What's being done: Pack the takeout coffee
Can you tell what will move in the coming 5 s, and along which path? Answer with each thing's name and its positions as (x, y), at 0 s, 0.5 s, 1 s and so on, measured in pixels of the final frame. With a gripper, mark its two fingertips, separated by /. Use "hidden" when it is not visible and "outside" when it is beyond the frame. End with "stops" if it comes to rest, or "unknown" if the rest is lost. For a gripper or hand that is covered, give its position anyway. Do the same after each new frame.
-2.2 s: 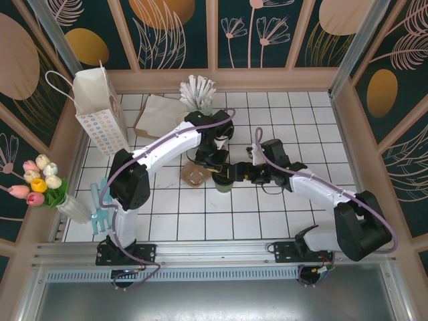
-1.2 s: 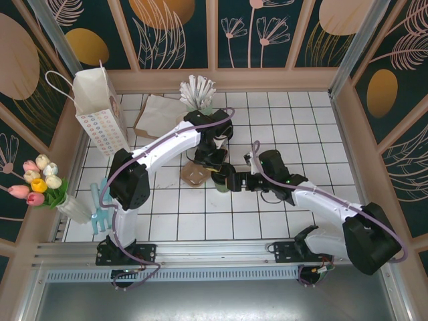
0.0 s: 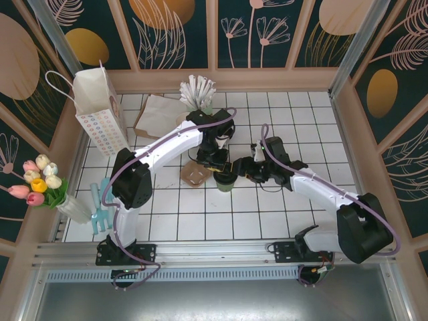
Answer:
robot's left gripper: (217, 170)/(219, 171) (215, 165)/(221, 165) (215, 167)/(221, 167) (215, 164)/(223, 164) (200, 165)/(210, 163) (208, 169)/(214, 167) (212, 168)/(214, 168) (208, 161)/(213, 159) (186, 163)/(206, 159) (182, 167)/(205, 163) (184, 170)/(206, 165)
robot's right gripper: (232, 170)/(241, 174) (233, 168)/(240, 172) (232, 169)/(241, 173) (229, 168)/(242, 173) (227, 168)/(239, 171) (226, 168)/(237, 172) (227, 168)/(236, 171) (227, 166)/(238, 169) (225, 165)/(241, 168) (220, 167)/(240, 166) (217, 174)/(238, 171)

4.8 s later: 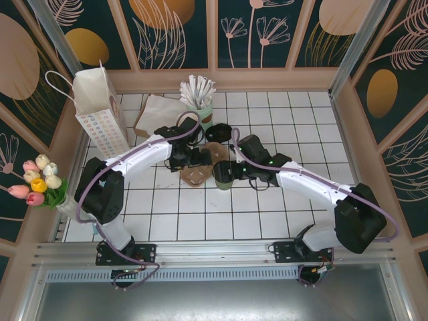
green coffee cup with black lid: (224, 175) (227, 172) (241, 161) (247, 134) (242, 112) (239, 107) stops
robot's left gripper: (183, 168)/(206, 164) (186, 171)/(208, 167) (184, 164)/(207, 160) (174, 163)/(196, 154) (171, 160)/(191, 148) (168, 162)/(188, 149) (167, 160)/(187, 148) (132, 118)/(155, 102) (92, 117)/(109, 94) (96, 128)/(102, 103) (99, 124)/(101, 112)
robot's right gripper: (217, 173)/(238, 170) (218, 175)/(236, 171) (228, 166)/(244, 165) (245, 130)/(260, 134) (235, 102)/(249, 106) (232, 103)/(249, 108) (231, 101)/(250, 106) (245, 97)/(267, 103) (249, 114)/(271, 116) (254, 115)/(277, 117) (253, 119)/(276, 119)

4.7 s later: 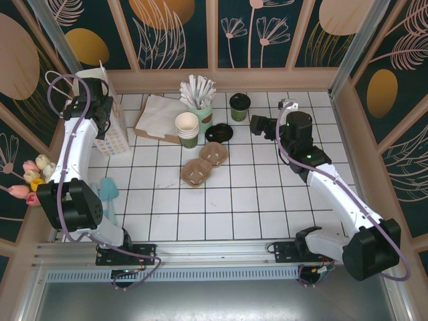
white printed paper bag: (102, 112) (109, 111) (117, 120) (125, 135) (132, 150) (153, 163) (176, 170) (204, 160) (216, 156) stops
brown pulp cup carrier: (205, 164) (205, 164) (205, 164) (205, 164) (205, 164) (225, 163) (245, 161) (265, 155) (278, 148) (284, 134) (275, 117)
robot's left gripper: (97, 131)/(102, 106) (99, 122)/(100, 117) (92, 132)/(92, 131) (98, 143)/(98, 143) (100, 152)/(101, 151) (115, 164)/(115, 164) (145, 168)/(146, 168) (184, 153)/(185, 152) (171, 140)/(193, 131) (167, 103)/(192, 102) (141, 85)/(167, 81)
robot's right gripper: (256, 117)/(279, 118) (245, 125)/(267, 121) (226, 145)/(245, 135) (207, 163)/(222, 154) (201, 167)/(212, 159) (207, 169)/(216, 164) (245, 163)/(255, 161) (263, 156)/(273, 156) (276, 150)/(286, 151) (285, 140)/(295, 142) (275, 112)/(286, 113)

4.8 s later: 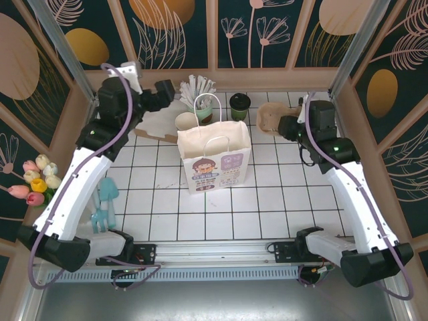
brown pulp cup carrier: (285, 120) (260, 114) (236, 108) (221, 111) (222, 120) (221, 131) (217, 141) (216, 140) stops
robot's left gripper: (143, 88)/(169, 83) (162, 85)/(183, 88) (192, 88)/(204, 102) (199, 95)/(204, 102) (202, 100)/(203, 102) (202, 99)/(203, 99) (199, 94)/(199, 94) (205, 99)/(205, 99) (195, 96)/(206, 113) (194, 125)/(199, 153) (208, 145)/(208, 155)
robot's right gripper: (284, 122)/(294, 123) (256, 108)/(266, 108) (233, 105)/(240, 105) (218, 114)/(225, 116) (218, 122)/(225, 124) (220, 134)/(227, 136) (218, 145)/(226, 146) (217, 141)/(226, 142) stops

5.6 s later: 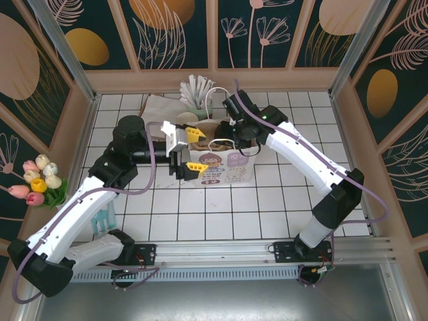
brown pulp cup carrier: (218, 136) (218, 136) (217, 136) (217, 138) (218, 141) (216, 149) (215, 152) stops
robot's left gripper: (205, 139)/(207, 166) (214, 150)/(214, 156) (210, 134)/(213, 159) (215, 135)/(217, 142) (213, 159)/(213, 159) (220, 155)/(218, 163) (190, 110)/(200, 136) (198, 92)/(208, 106) (210, 95)/(210, 95) stops
robot's right gripper: (219, 140)/(228, 142) (219, 140)/(228, 141) (218, 141)/(227, 143) (218, 142)/(227, 143) (218, 145)/(227, 146) (217, 154)/(226, 155) (217, 158)/(226, 158) (215, 158)/(224, 157) (215, 158)/(224, 157) (215, 160)/(223, 160) (214, 162)/(222, 161)

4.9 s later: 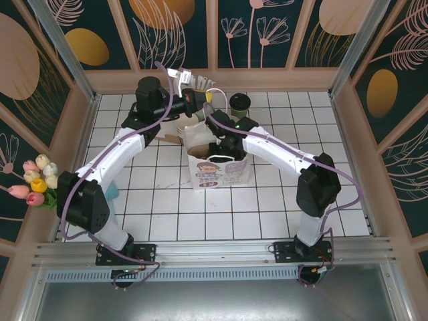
robot's left gripper: (210, 95)/(211, 95) (211, 96)/(211, 96) (204, 98)/(213, 106) (204, 140)/(204, 167) (217, 152)/(216, 165) (216, 154)/(216, 154) (215, 150)/(216, 153) (179, 114)/(197, 132) (180, 121)/(196, 123) (175, 124)/(194, 130) (180, 130)/(196, 136)
robot's right gripper: (214, 161)/(222, 161) (215, 163)/(223, 162) (215, 164)/(223, 163) (215, 164)/(223, 163) (215, 164)/(223, 163) (215, 163)/(223, 163) (215, 167)/(222, 167) stops

